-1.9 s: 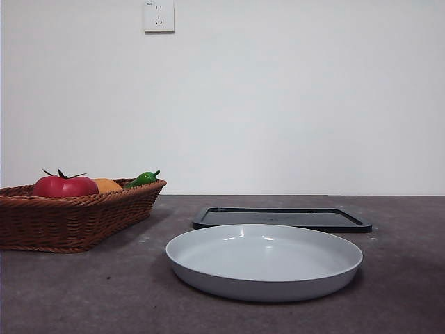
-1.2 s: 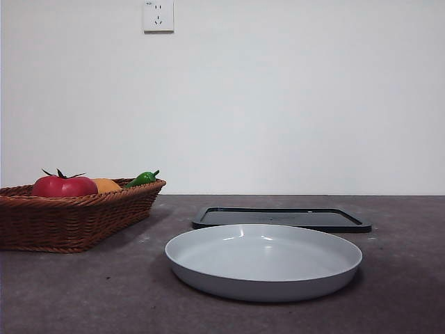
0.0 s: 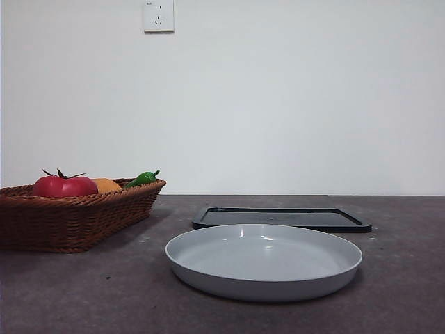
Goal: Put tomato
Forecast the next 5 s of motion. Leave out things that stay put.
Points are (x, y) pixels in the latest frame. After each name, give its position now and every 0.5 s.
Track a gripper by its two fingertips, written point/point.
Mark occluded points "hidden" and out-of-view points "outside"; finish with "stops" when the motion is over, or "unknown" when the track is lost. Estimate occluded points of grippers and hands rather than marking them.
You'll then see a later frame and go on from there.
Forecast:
red tomato: (65, 198) (65, 198) (65, 198) (65, 198) (65, 198) (65, 198) (65, 198) (65, 198) (67, 198) (71, 155) (139, 121)
left gripper: outside outside outside (10, 26)/(0, 49) (51, 71)/(1, 92) (77, 129)/(23, 142) (92, 166)/(42, 174) (97, 189)/(45, 195) (94, 195)/(51, 198) (96, 148)/(50, 153) (162, 109)/(119, 126)

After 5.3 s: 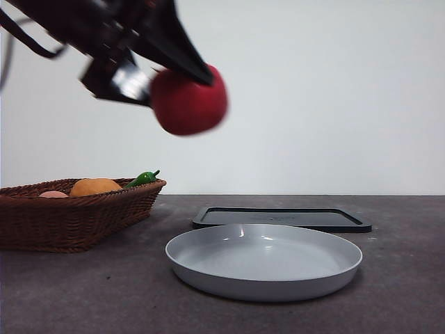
red tomato: (188, 99) (249, 173) (253, 220) (252, 228) (253, 229) stops
left gripper: (211, 81)/(169, 108) (276, 161)/(226, 173) (282, 213)/(234, 214) (284, 200)/(234, 205) (264, 134)/(213, 153) (156, 51)/(108, 90) (59, 52)/(29, 90) (8, 81)/(0, 110) stops
right gripper: outside outside outside outside outside outside outside (334, 31)/(375, 83) (234, 140)/(285, 160) (214, 205)/(275, 201) (219, 227)/(280, 216)

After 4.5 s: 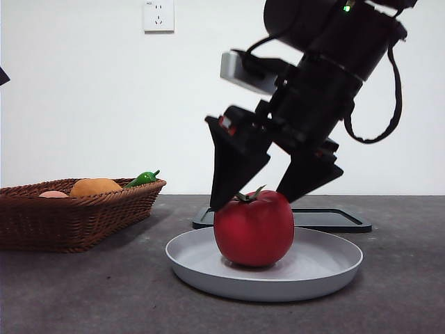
red tomato: (254, 229) (256, 227) (266, 184) (279, 137) (274, 193) (275, 198) stops
left gripper: (9, 81)/(0, 110) (9, 80)/(0, 109) (9, 79)/(0, 109) (9, 79)/(0, 109) (8, 79)/(0, 109) (8, 80)/(0, 109) (8, 80)/(0, 109) (8, 80)/(0, 109) (8, 80)/(0, 109) (19, 47)/(14, 62) (22, 39)/(19, 46)
right gripper: (213, 209)/(274, 203) (219, 229)/(281, 217) (236, 192)/(292, 184) (255, 141)/(301, 140) (251, 197)/(295, 195) (253, 198)/(297, 196) (260, 140)/(307, 149) (314, 1)/(363, 7) outside (440, 14)/(444, 20) (434, 10)/(438, 17)

